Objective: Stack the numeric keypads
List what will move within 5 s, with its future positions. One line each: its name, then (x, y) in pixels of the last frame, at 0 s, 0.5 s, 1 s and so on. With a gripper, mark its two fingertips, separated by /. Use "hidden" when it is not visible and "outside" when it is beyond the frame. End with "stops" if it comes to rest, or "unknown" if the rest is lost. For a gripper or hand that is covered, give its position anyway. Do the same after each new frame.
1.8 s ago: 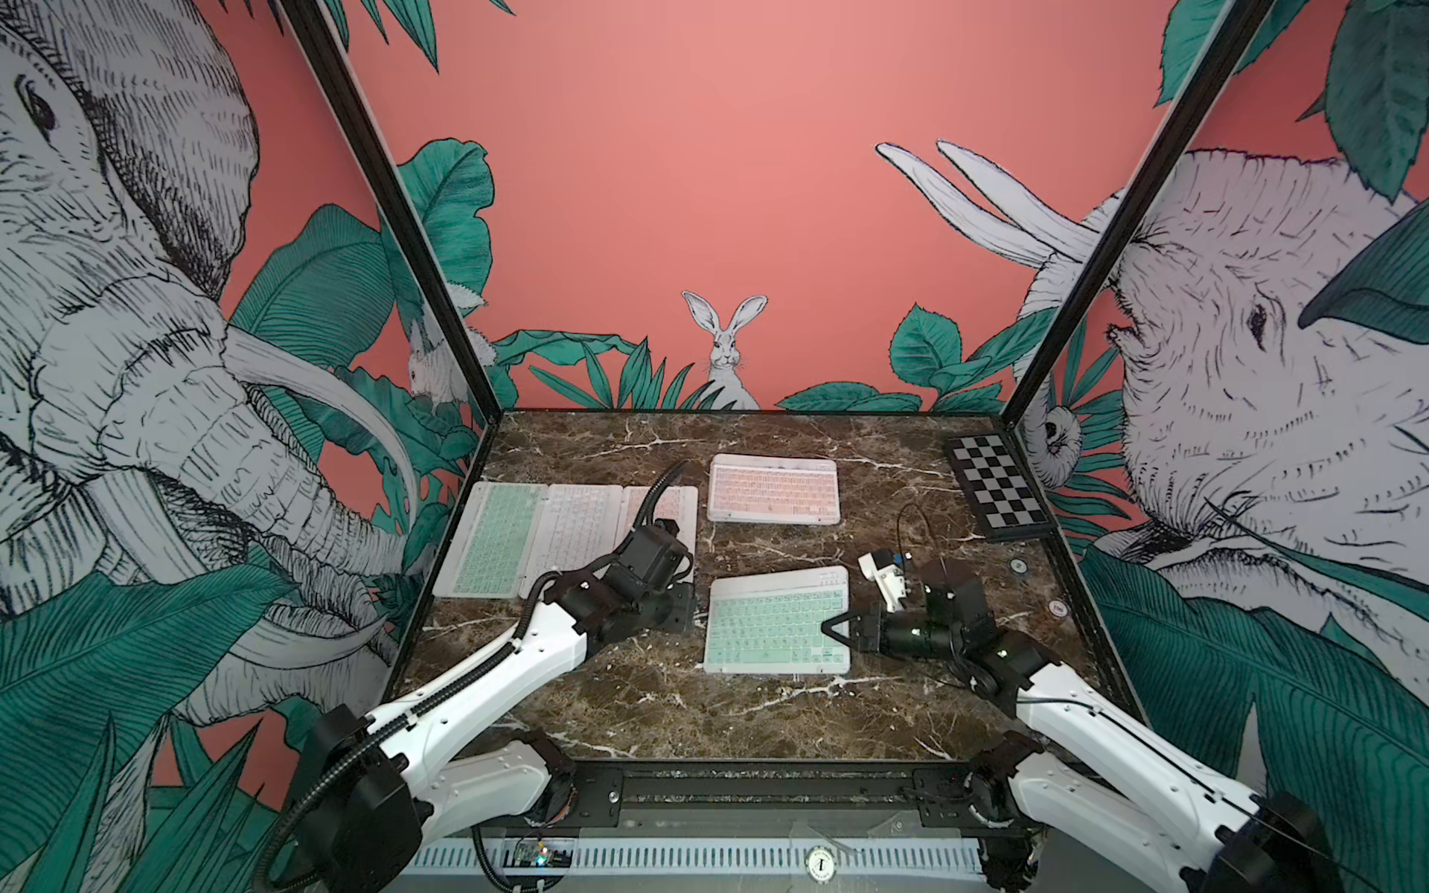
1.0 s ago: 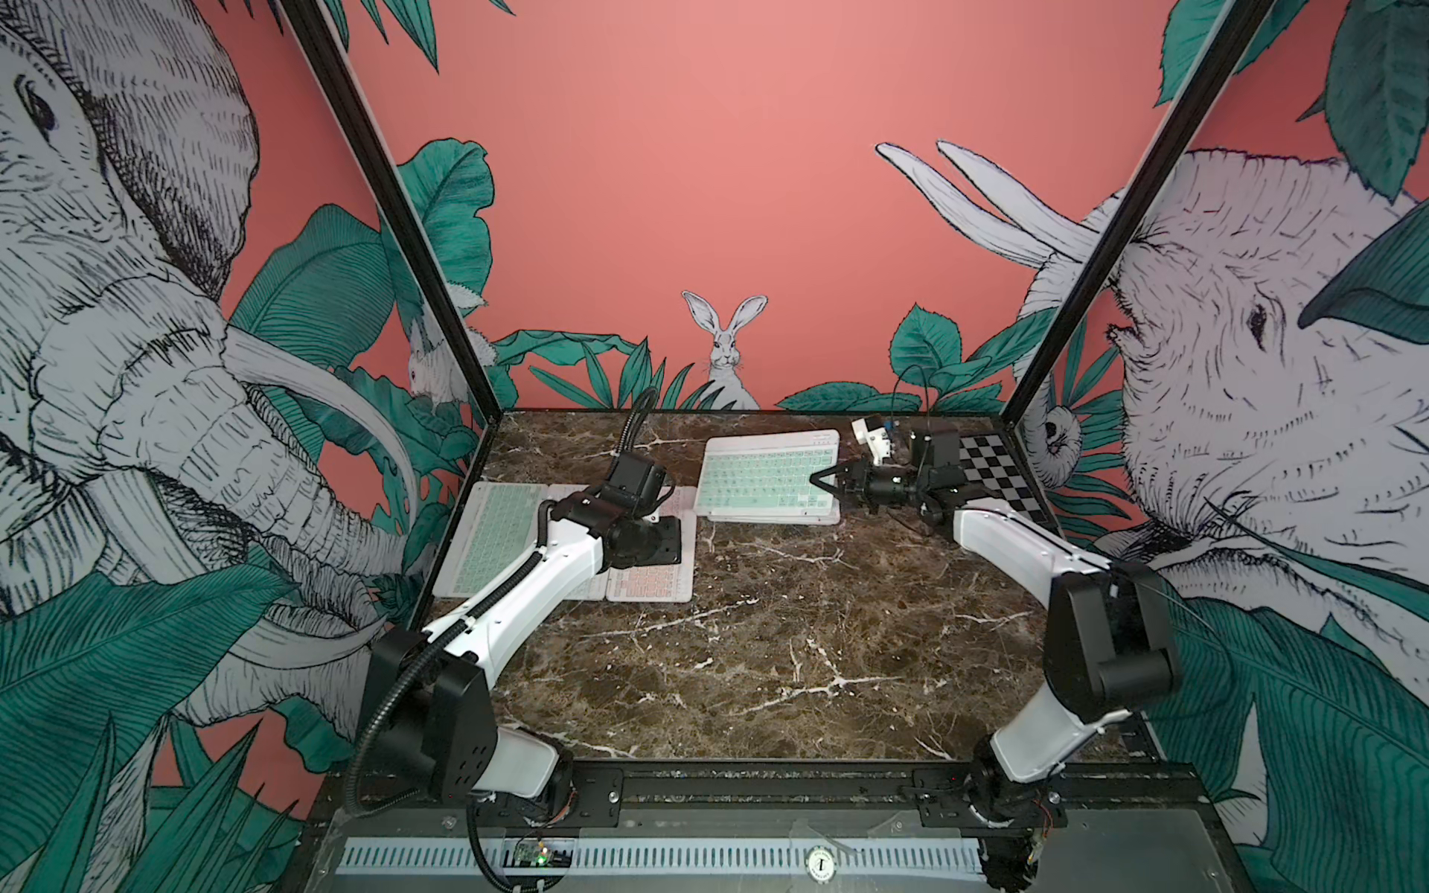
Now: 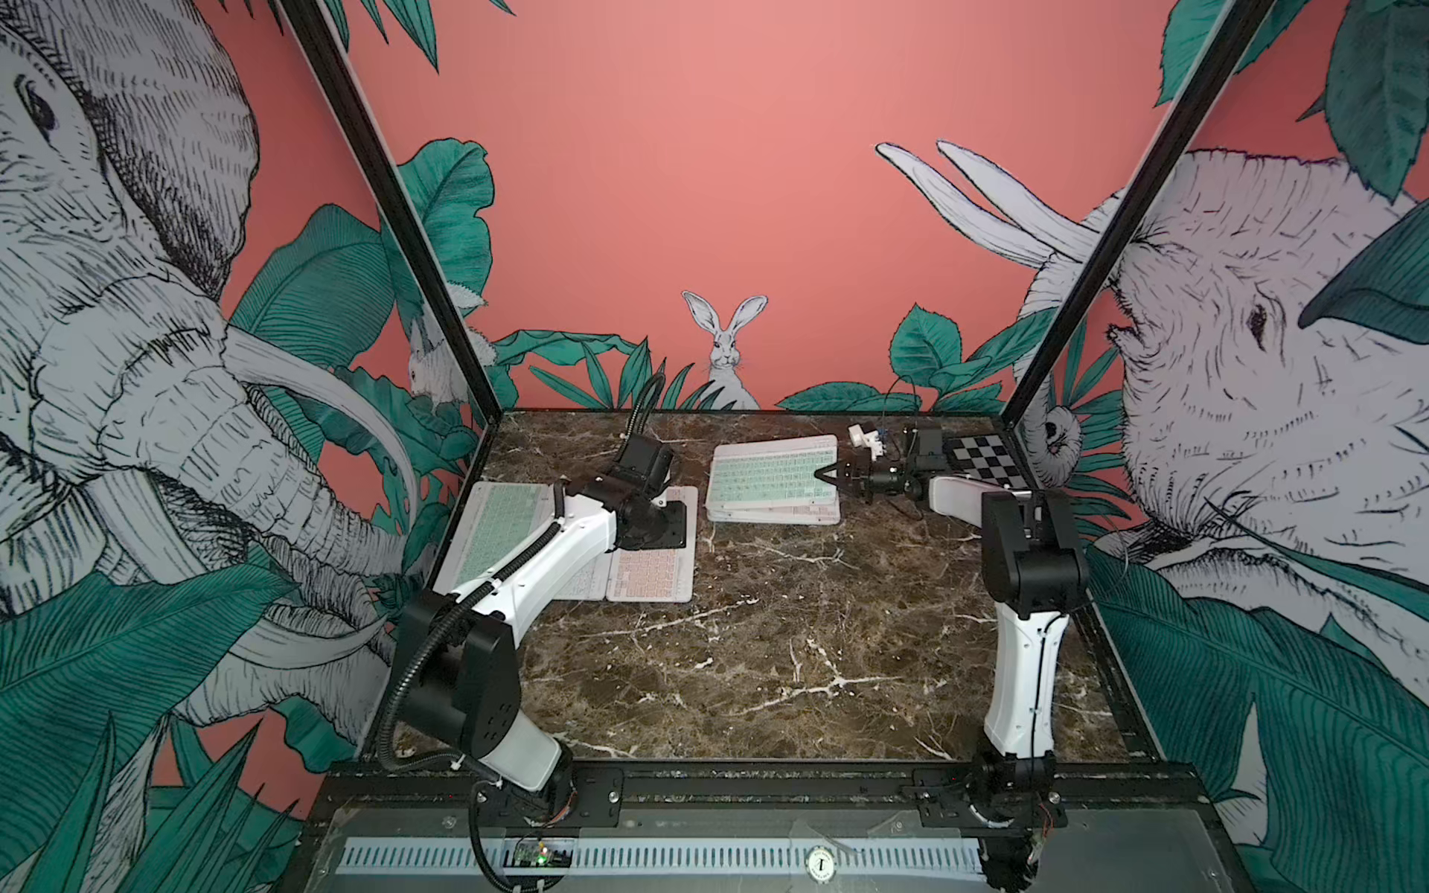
pink keyboard: (654, 545) (654, 545) (654, 545) (654, 545) (654, 545) (654, 545) (654, 545) (654, 545) (654, 545) (665, 547) (683, 585)
robot's left gripper: (653, 535)/(682, 533) (654, 539)/(682, 537) (655, 540)/(683, 538) (656, 542)/(684, 539) (658, 543)/(685, 541) (661, 544)/(688, 541) (660, 553)/(687, 550) (656, 555)/(683, 553) (661, 566)/(687, 566) (677, 577)/(702, 580) (707, 600)/(732, 604)
robot's right gripper: (816, 473)/(816, 474) (822, 474)/(823, 475) (822, 479)/(822, 481) (823, 483)/(824, 490) (829, 480)/(833, 490) (834, 484)/(842, 494) (827, 478)/(837, 487) (835, 479)/(848, 487) (825, 480)/(839, 488) (819, 487)/(833, 495) (818, 489)/(831, 498)

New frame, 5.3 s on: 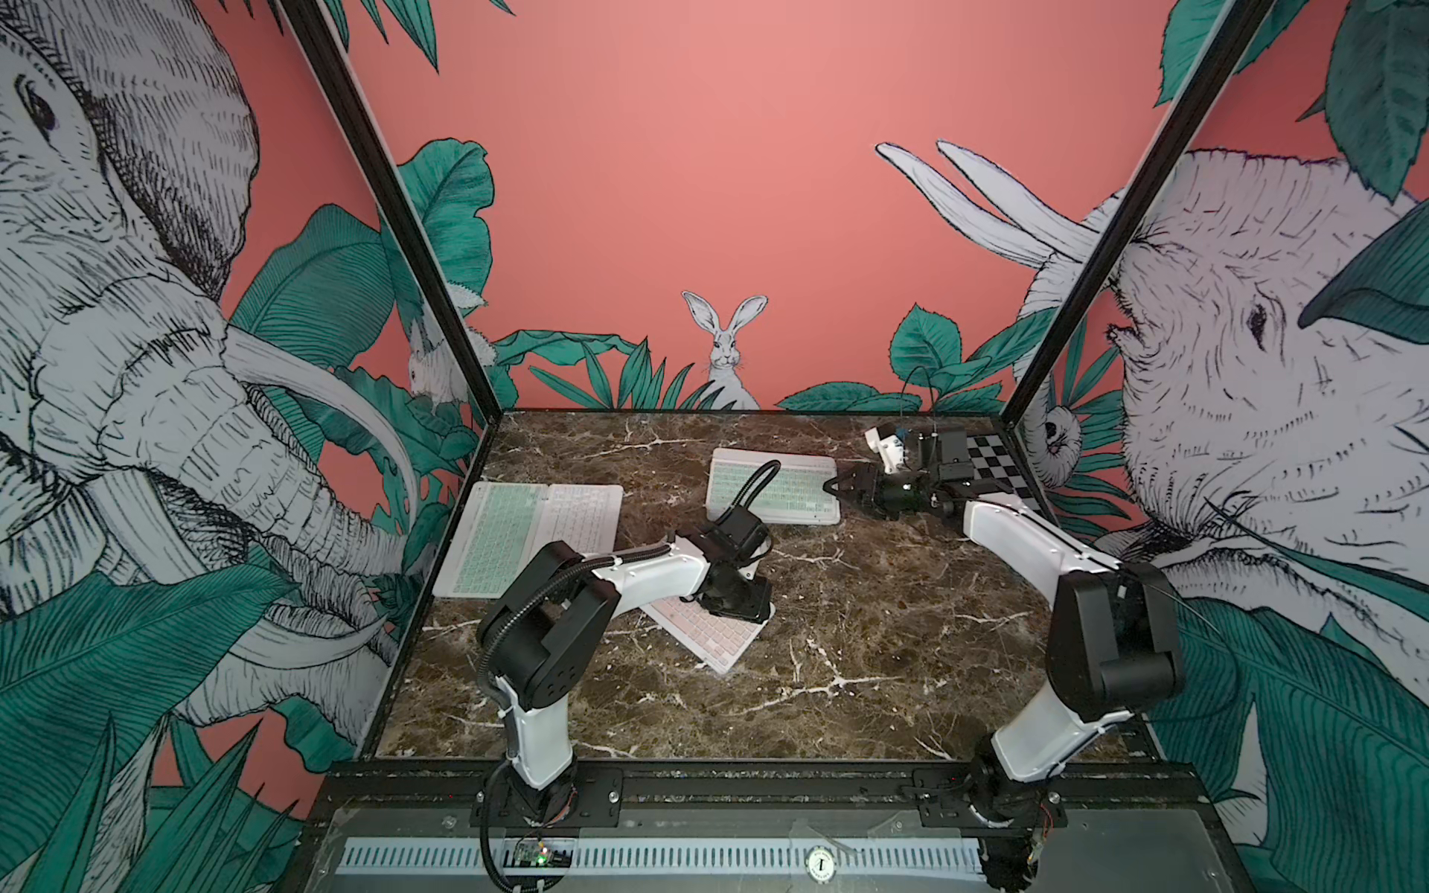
pink keyboard: (694, 607) (713, 615) (730, 619) (737, 621) (737, 621) (737, 621) (739, 621) (743, 621) stops
robot's left gripper: (744, 612)/(769, 617) (786, 595)/(810, 599) (695, 561)/(721, 558) (672, 618)/(698, 615) (663, 634)/(690, 633) (659, 635)/(687, 634) (662, 632)/(689, 632) (672, 627)/(698, 627) stops
robot's right gripper: (823, 487)/(836, 496) (835, 476)/(847, 484) (829, 534)/(848, 538) (815, 600)/(838, 602) (805, 612)/(829, 614) stops

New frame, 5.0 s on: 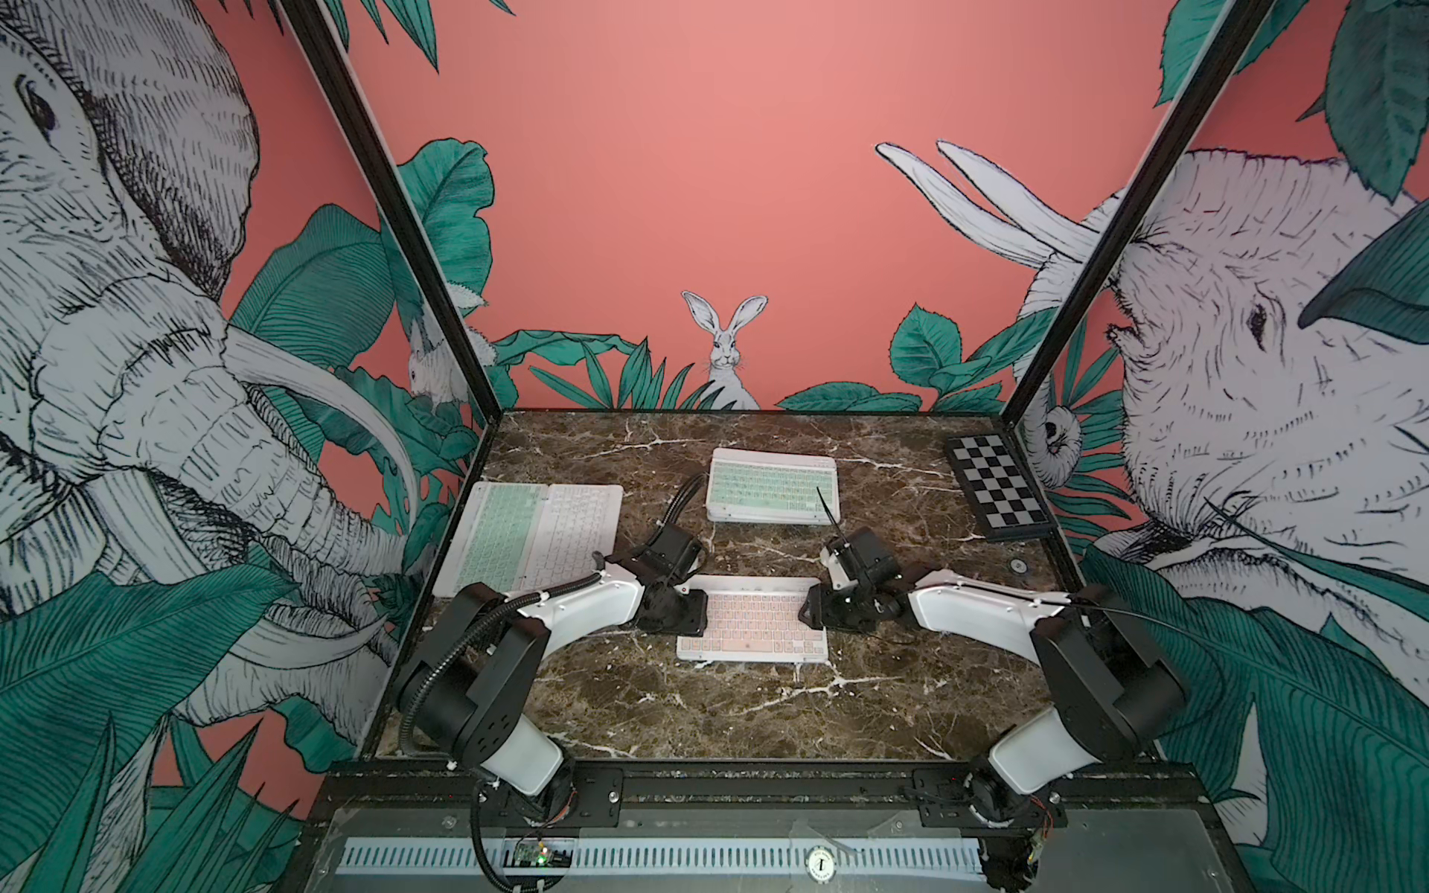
pink keyboard: (753, 618) (759, 613) (766, 608) (773, 603) (778, 603) (783, 603) (780, 581) (775, 535) (772, 494) (770, 472) (771, 470)
robot's left gripper: (680, 626)/(706, 627) (676, 626)/(702, 628) (676, 627)/(702, 629) (701, 615)/(726, 618) (709, 611)/(733, 614) (709, 611)/(734, 613) (681, 602)/(709, 603) (656, 573)/(687, 572) stops
robot's right gripper: (799, 617)/(823, 621) (798, 606)/(815, 613) (802, 611)/(816, 620) (795, 611)/(807, 619) (806, 615)/(819, 621) (826, 615)/(831, 618) (824, 602)/(824, 602) (818, 545)/(818, 546) (809, 501)/(810, 502) (808, 480)/(809, 481) (808, 477)/(808, 478)

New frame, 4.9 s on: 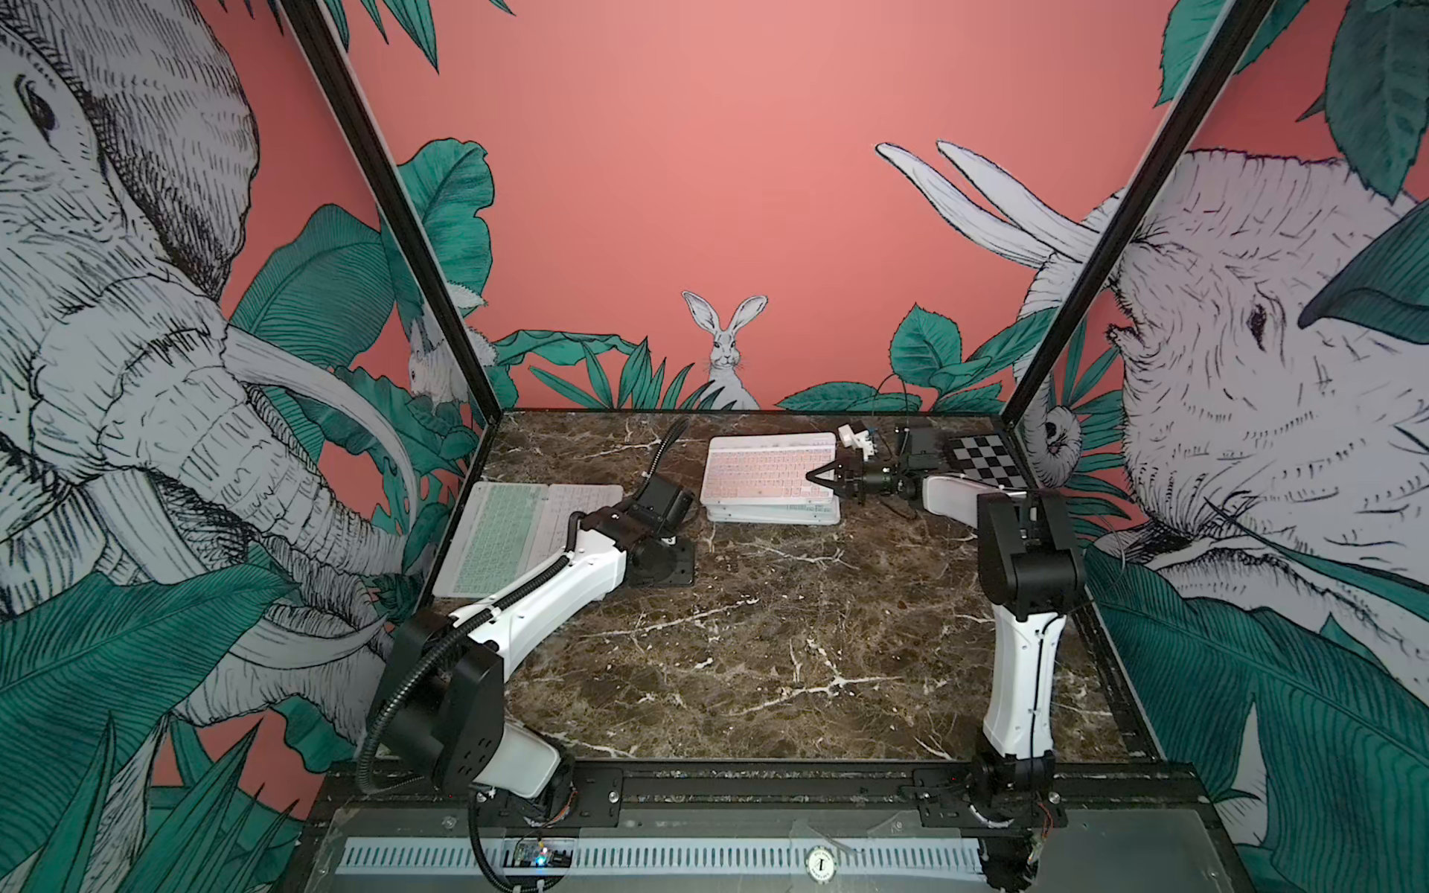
robot's left gripper: (657, 571)/(687, 570) (657, 573)/(687, 571) (657, 573)/(687, 571) (657, 573)/(687, 571) (657, 576)/(687, 573) (658, 582)/(688, 579) (658, 587)/(688, 584) (659, 592)/(689, 589) (660, 591)/(689, 587) (621, 559)/(651, 552) (575, 573)/(604, 560)
robot's right gripper: (808, 476)/(808, 477) (813, 480)/(813, 481) (814, 481)/(814, 484) (817, 484)/(818, 491) (823, 484)/(827, 494) (830, 487)/(838, 497) (834, 490)/(845, 500) (826, 482)/(839, 490) (830, 483)/(844, 491) (841, 504)/(857, 512) (810, 517)/(825, 523)

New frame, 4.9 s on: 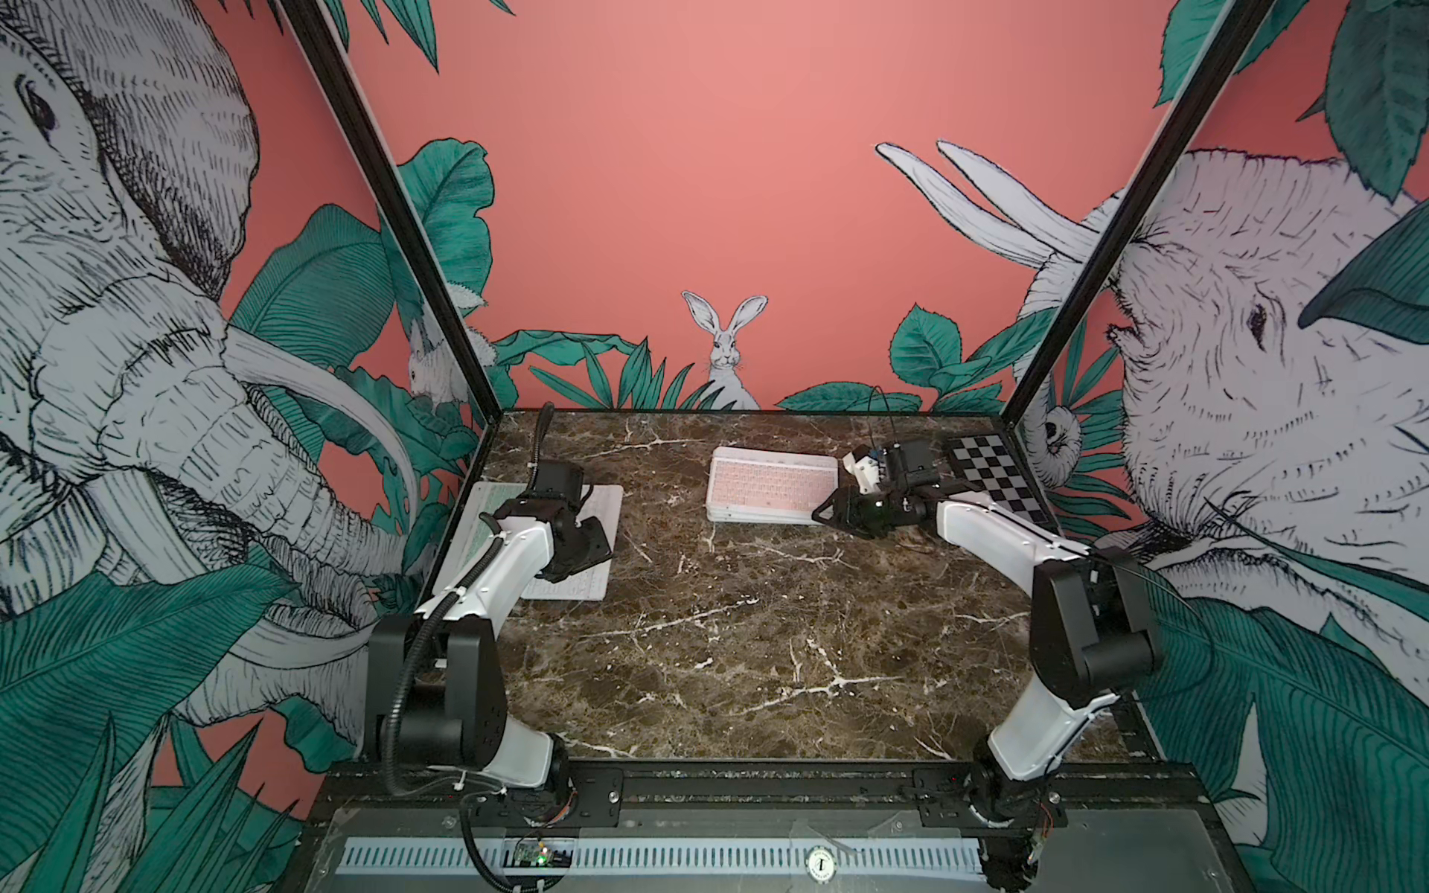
white keyboard: (572, 540) (574, 541) (576, 542) (603, 559) (649, 584) (657, 587) (658, 587) (692, 606) (708, 618) (720, 625) (738, 634)
robot's left gripper: (574, 566)/(604, 553) (582, 578)/(610, 568) (590, 577)/(618, 570) (638, 584)/(666, 583) (726, 588)/(753, 588) (648, 559)/(677, 551) (653, 574)/(680, 568) (706, 601)/(734, 599) (672, 573)/(701, 566) (658, 572)/(685, 567) (672, 615)/(701, 613)
robot's right gripper: (813, 516)/(829, 522) (807, 516)/(823, 522) (805, 514)/(820, 521) (803, 512)/(819, 518) (807, 493)/(821, 500) (808, 490)/(823, 497) (809, 503)/(824, 510) (809, 508)/(825, 515) (806, 583)/(824, 586) (811, 610)/(830, 615) (811, 619)/(830, 624)

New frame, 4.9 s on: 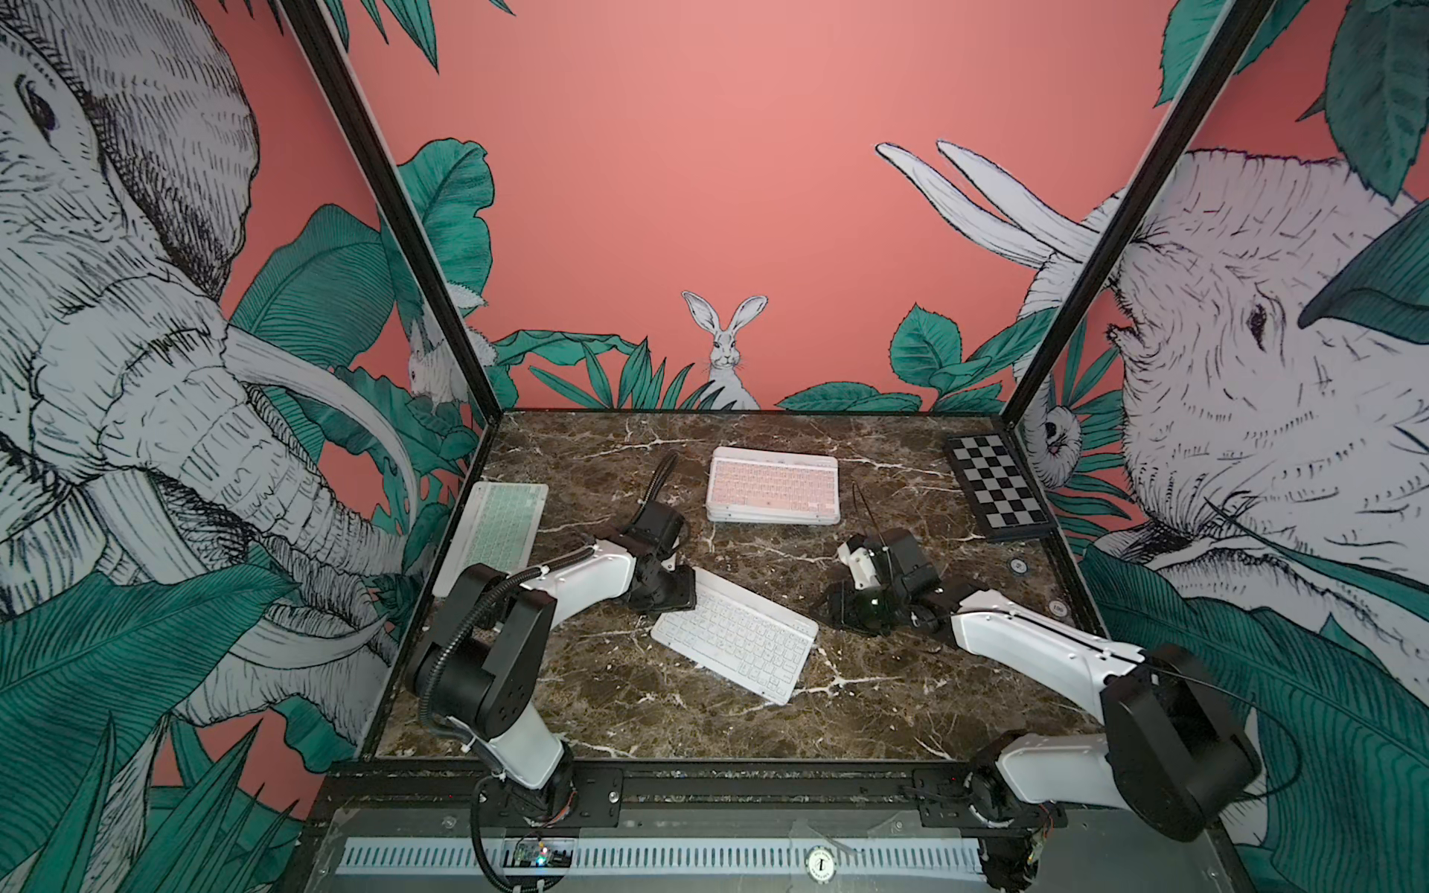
white keyboard: (735, 634) (750, 636) (761, 634) (768, 636) (768, 635) (765, 632) (763, 630) (761, 630) (761, 630) (763, 630) (780, 622)
robot's left gripper: (666, 605)/(695, 602) (674, 634)/(704, 631) (687, 639)/(717, 637) (693, 643)/(723, 642) (693, 643)/(723, 642) (693, 642)/(723, 642) (688, 637)/(719, 636) (688, 638)/(719, 637) (689, 637)/(720, 639) (690, 637)/(720, 641) (702, 625)/(731, 629)
robot's right gripper: (810, 613)/(828, 618) (826, 645)/(847, 650) (825, 648)/(847, 654) (824, 645)/(847, 652) (825, 642)/(849, 648) (816, 634)/(838, 641) (815, 629)/(832, 638) (818, 631)/(833, 641) stops

